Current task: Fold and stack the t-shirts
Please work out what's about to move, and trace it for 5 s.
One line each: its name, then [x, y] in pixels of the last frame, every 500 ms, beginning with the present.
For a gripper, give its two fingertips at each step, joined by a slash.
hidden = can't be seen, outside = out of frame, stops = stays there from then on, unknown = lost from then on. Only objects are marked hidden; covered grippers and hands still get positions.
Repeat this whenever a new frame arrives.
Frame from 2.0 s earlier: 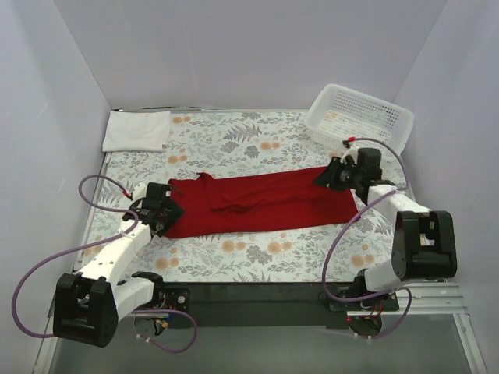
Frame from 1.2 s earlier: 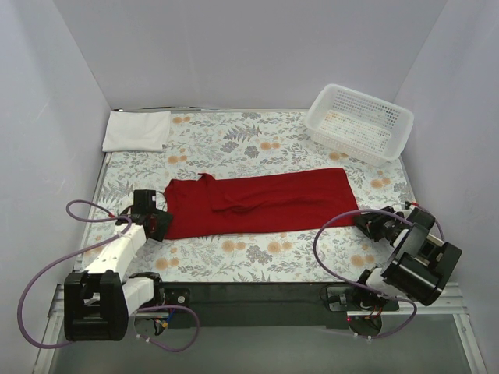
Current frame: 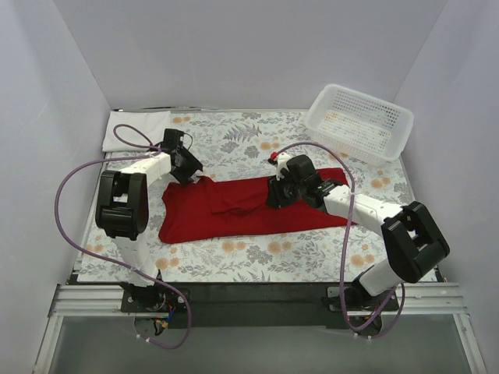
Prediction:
robot's left gripper: [193, 180]/[201, 171] [197, 179]/[202, 174] [197, 178]/[198, 177] [197, 178]/[198, 177] [195, 173]/[196, 172] [190, 170]/[191, 169] [187, 169]/[188, 168] [189, 170]/[190, 169] [191, 172]/[192, 171] [192, 170]/[194, 168] [188, 178]/[189, 177]
robot's right gripper: [266, 202]/[272, 199] [237, 201]/[242, 195] [212, 212]/[217, 204] [213, 215]/[217, 208] [218, 207]/[218, 207] [221, 191]/[221, 191] [228, 183]/[228, 183] [232, 176]/[232, 176] [236, 181]/[236, 181] [238, 183]/[238, 183] [235, 187]/[235, 187]

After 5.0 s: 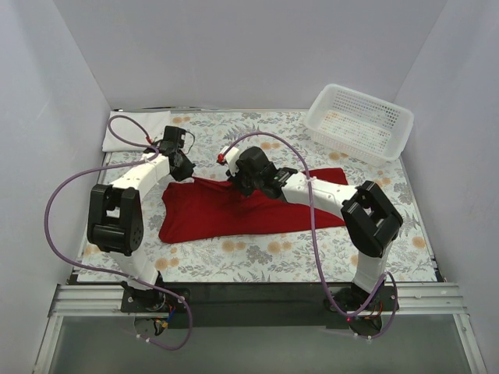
robot's left gripper: [188, 176]/[189, 175] [186, 189]/[188, 188] [186, 197]/[187, 196] [180, 199]/[189, 193] [184, 210]/[189, 206] [180, 229]/[184, 225] [171, 228]/[178, 220] [166, 233]/[172, 224] [174, 201]/[181, 192] [200, 198]/[204, 194] [198, 199]/[202, 195]
robot's right gripper: [235, 186]/[235, 186] [234, 194]/[234, 194] [234, 205]/[234, 205] [238, 212]/[241, 207] [247, 207]/[248, 207] [253, 204]/[253, 204] [284, 191]/[287, 190] [334, 206]/[338, 209] [297, 189]/[303, 191] [230, 194]/[233, 194] [245, 202]/[248, 203]

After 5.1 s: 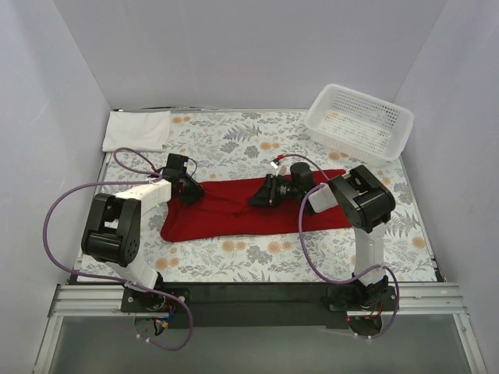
red t-shirt: [258, 206] [260, 206] [260, 206] [253, 218] [251, 214] [251, 213] [250, 206] [248, 195] stops
robot's left gripper: [198, 199]/[202, 194] [180, 191]/[191, 181] [177, 226]/[187, 216] [192, 157]/[202, 152] [205, 142]/[219, 137] [220, 136]/[231, 133] [223, 155]/[230, 153] [224, 139]/[238, 137] [222, 122]/[241, 115] [211, 228]/[229, 223] [214, 260]/[228, 255]
robot's right gripper: [248, 201]/[251, 202] [294, 186]/[300, 186] [309, 207]/[317, 206] [267, 258]/[274, 254] [263, 252]/[269, 248] [278, 248]/[285, 244] [276, 250]/[283, 246] [276, 241]/[290, 236] [288, 243]/[299, 241] [289, 248]/[296, 247] [289, 251]/[289, 251]

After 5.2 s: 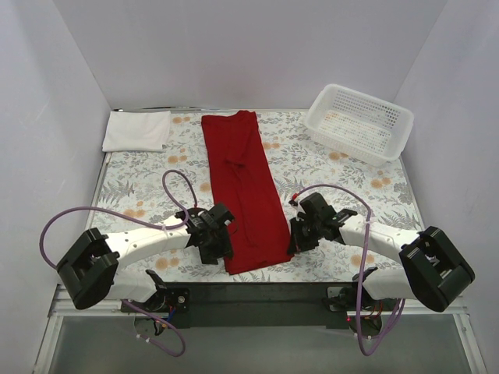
red t-shirt: [246, 193] [245, 195] [246, 201] [246, 191] [245, 180] [245, 177] [245, 177] [245, 177] [245, 180] [243, 183] [243, 184]
robot's left gripper: [218, 263]/[231, 259] [219, 269]/[230, 266] [226, 273]/[228, 273] [225, 258]/[226, 257] [214, 190]/[216, 190] [214, 188]/[216, 187] [206, 182]/[223, 177] [226, 215]/[232, 214] [225, 222]/[230, 221] [222, 217]/[228, 215] [217, 229]/[219, 228]
robot's right gripper: [288, 252]/[288, 252] [286, 254]/[286, 254] [284, 257]/[284, 257] [289, 259]/[289, 259] [272, 189]/[272, 189] [273, 185]/[273, 185] [273, 181]/[279, 179] [251, 193]/[251, 193] [242, 174]/[242, 174] [254, 172]/[255, 172] [268, 227]/[269, 227]

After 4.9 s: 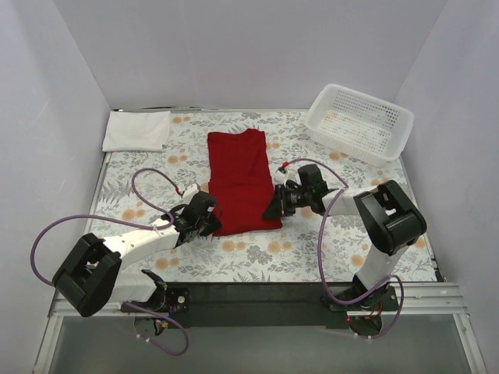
robot's left gripper: [218, 225]/[221, 223] [209, 233]/[214, 230] [203, 228]/[210, 223] [206, 218]/[214, 212] [213, 182]/[216, 179] [203, 182]/[213, 175] [207, 210]/[228, 203] [207, 235]/[223, 231] [208, 239]/[221, 236] [217, 235]/[218, 235] [216, 236]/[218, 235]
robot's right gripper: [262, 216]/[263, 216] [267, 218]/[268, 218] [228, 233]/[229, 233] [236, 211]/[237, 211] [260, 179]/[262, 179] [268, 176]/[270, 177] [277, 206]/[288, 204] [283, 234]/[294, 230] [281, 235]/[292, 231] [279, 236]/[291, 232] [275, 228]/[283, 226]

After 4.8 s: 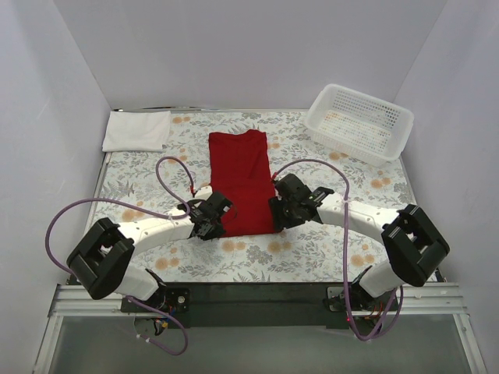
red t-shirt: [243, 185] [243, 185] [242, 186] [244, 218] [252, 230] [256, 226] [255, 220] [253, 217] [253, 216] stops
robot's left gripper: [217, 235]/[218, 235] [217, 236]/[218, 236] [216, 239]/[218, 238] [219, 267]/[221, 267] [224, 282]/[226, 282] [224, 228]/[226, 228] [218, 204]/[220, 203] [218, 204]/[219, 203] [207, 200]/[223, 192] [220, 200]/[226, 198] [229, 184]/[233, 182]
robot's right gripper: [275, 228]/[286, 225] [274, 230]/[281, 228] [274, 231]/[276, 231] [278, 257]/[278, 257] [294, 266]/[294, 266] [290, 219]/[290, 219] [287, 197]/[287, 197] [281, 191]/[281, 191] [282, 188]/[287, 186] [266, 193]/[271, 191] [265, 186]/[269, 186]

